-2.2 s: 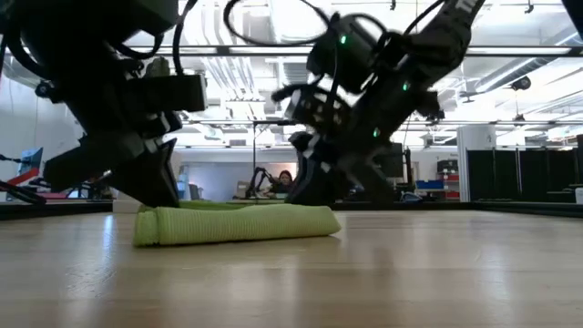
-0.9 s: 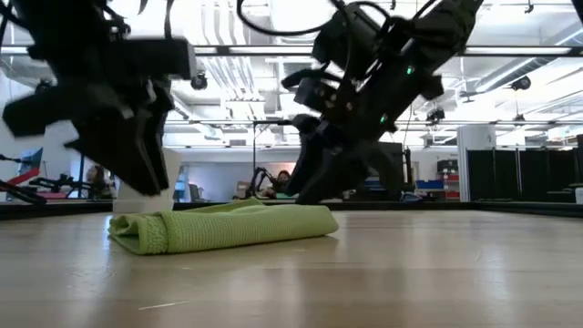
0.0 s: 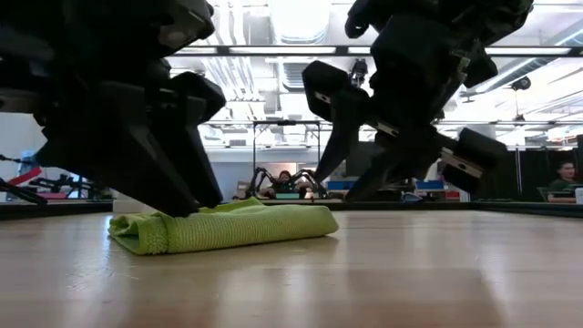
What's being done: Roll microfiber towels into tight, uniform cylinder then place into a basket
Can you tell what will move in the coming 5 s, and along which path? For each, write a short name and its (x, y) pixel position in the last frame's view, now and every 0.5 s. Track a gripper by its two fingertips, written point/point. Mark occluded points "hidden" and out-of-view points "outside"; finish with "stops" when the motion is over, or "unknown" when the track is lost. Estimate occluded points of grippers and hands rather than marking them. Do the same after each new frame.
green microfiber towel: (223, 227) (217, 227) (209, 227) (223, 227) (288, 226) (305, 220) (292, 211) (294, 207) (303, 209) (322, 225) (332, 214)
robot's left gripper: (217, 200)/(198, 210) (204, 215)/(185, 226) (200, 244)/(182, 257) (194, 247)/(175, 260) (183, 192)/(158, 195) (211, 71)/(184, 56) (258, 165)/(243, 189) (257, 207)/(254, 252) (257, 222)/(256, 238) (278, 241)/(278, 241) (319, 222)/(319, 222)
robot's right gripper: (345, 197)/(319, 180) (321, 233)/(298, 213) (319, 240)/(297, 223) (313, 253)/(308, 250) (392, 232)/(392, 232) (392, 190)/(392, 190) (365, 169)/(365, 170) (358, 164)/(358, 164) (357, 157)/(357, 157) (430, 231)/(428, 231) (418, 158)/(416, 158)

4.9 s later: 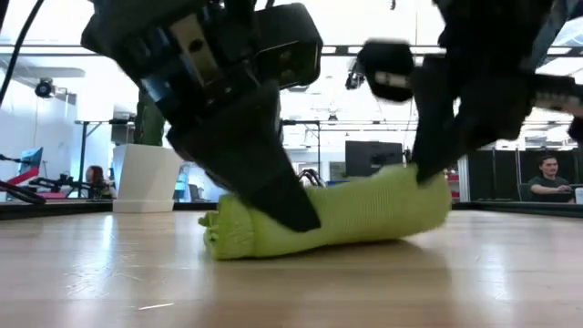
green microfiber towel: (326, 215) (353, 211) (349, 202) (346, 196) (347, 200) (348, 202) (353, 208) (355, 213) (343, 209) stops
robot's left gripper: (310, 229)/(310, 229) (310, 217)/(310, 217) (306, 216)/(306, 216) (302, 192)/(302, 192) (301, 194)/(301, 194) (298, 198)/(298, 198) (298, 198)/(298, 198) (304, 190)/(304, 190) (295, 194)/(295, 194) (298, 191)/(298, 191) (301, 191)/(301, 191)
robot's right gripper: (414, 182)/(413, 181) (457, 156)/(451, 155) (533, 131)/(473, 121) (413, 131)/(377, 95) (472, 174)/(464, 169) (434, 80)/(434, 80) (432, 181)/(432, 181) (441, 234)/(441, 234) (542, 106)/(519, 107) outside/(506, 101) (531, 205)/(403, 174)

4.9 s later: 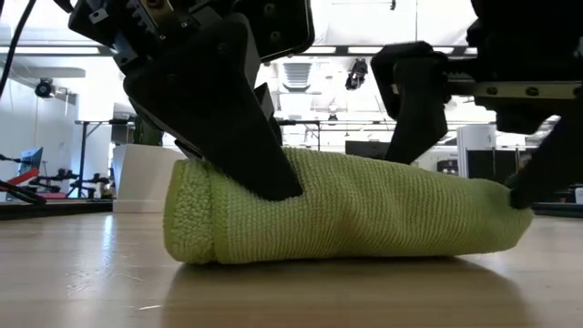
green microfiber towel: (343, 209) (333, 210) (310, 222) (289, 212) (293, 213) (293, 210) (290, 206) (302, 206) (323, 205) (364, 203) (408, 208)
robot's left gripper: (300, 191)/(300, 191) (303, 189)/(303, 189) (263, 210)/(263, 210) (215, 207)/(215, 207) (236, 219)/(200, 197) (296, 36)/(257, 29) (276, 166)/(263, 201) (267, 180)/(262, 213) (279, 209)/(280, 237) (310, 208)/(313, 226) (318, 280)/(317, 280)
robot's right gripper: (503, 194)/(391, 164) (453, 237)/(381, 197) (456, 244)/(416, 224) (442, 191)/(441, 192) (428, 206)/(428, 206) (396, 198)/(396, 198) (372, 183)/(372, 183) (367, 180)/(367, 180) (366, 167)/(366, 167) (382, 158)/(382, 158) (418, 160)/(412, 169)

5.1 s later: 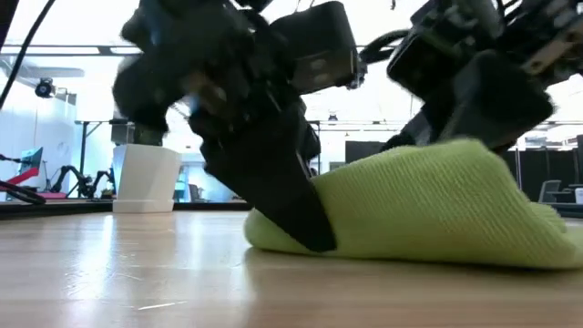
green microfiber towel: (417, 210) (375, 208) (375, 202) (355, 198) (350, 199) (363, 201) (362, 198) (376, 197) (402, 197) (428, 198) (435, 198)
robot's left gripper: (311, 280)/(311, 280) (312, 239)/(312, 239) (322, 230)/(322, 230) (316, 219)/(316, 219) (306, 217)/(306, 217) (333, 229)/(333, 229) (334, 224)/(334, 224) (335, 209)/(336, 206) (340, 166)/(333, 158) (365, 144)/(354, 163) (372, 172)/(370, 201)
robot's right gripper: (437, 150)/(421, 163) (500, 119)/(463, 113) (481, 242)/(473, 238) (415, 247)/(415, 247) (445, 152)/(434, 146) (453, 143)/(404, 121) (412, 211)/(391, 185) (413, 202)/(412, 201) (445, 229)/(445, 229) (459, 204)/(459, 205) (451, 201)/(451, 201)

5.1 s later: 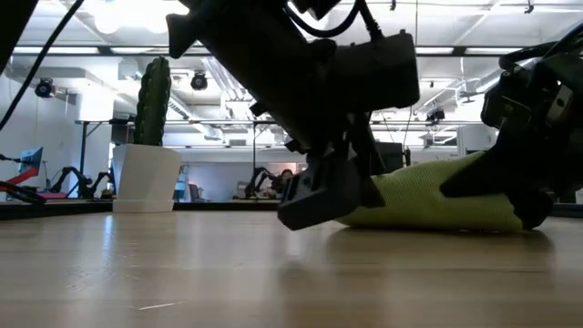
green microfiber towel: (435, 198) (445, 198) (457, 201) (422, 210) (415, 212) (414, 211) (421, 207) (432, 209) (451, 216) (463, 217) (473, 218)
robot's left gripper: (379, 170)/(379, 199) (407, 184)/(413, 212) (422, 209)/(423, 213) (393, 247)/(393, 247) (393, 230)/(393, 230) (401, 227)/(401, 227) (422, 206)/(423, 205) (435, 185)/(436, 182) (419, 171)/(417, 156) (399, 152)/(381, 135) (433, 174)/(420, 189)
robot's right gripper: (451, 201)/(451, 201) (450, 195)/(450, 195) (468, 202)/(464, 208) (558, 223)/(494, 227) (561, 165)/(496, 130) (501, 221)/(449, 168) (447, 227)/(418, 184) (451, 229)/(434, 207) (501, 256)/(498, 254) (519, 265)/(517, 264) (520, 257)/(519, 257)

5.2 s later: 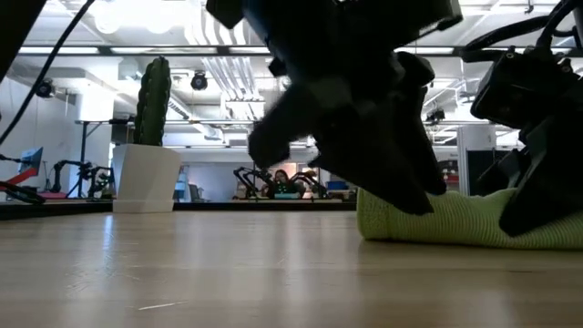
green microfiber towel: (477, 219) (476, 216) (467, 207) (453, 201) (424, 204) (393, 203) (408, 194) (410, 168) (407, 185) (403, 186) (397, 190)
robot's left gripper: (436, 186)/(425, 204) (457, 217)/(450, 251) (451, 207)/(452, 251) (444, 217)/(445, 224) (403, 225)/(403, 227) (394, 220)/(395, 221) (416, 203)/(417, 204) (439, 180)/(440, 181) (406, 201)/(406, 201) (413, 200)/(414, 201) (419, 202)/(420, 205)
robot's right gripper: (509, 251)/(508, 252) (479, 228)/(477, 230) (453, 199)/(452, 202) (455, 188)/(454, 192) (498, 151)/(462, 178) (439, 159)/(418, 144) (429, 211)/(411, 175) (436, 203)/(419, 174) (438, 199)/(420, 173) (415, 180)/(409, 165) (416, 178)/(415, 177)

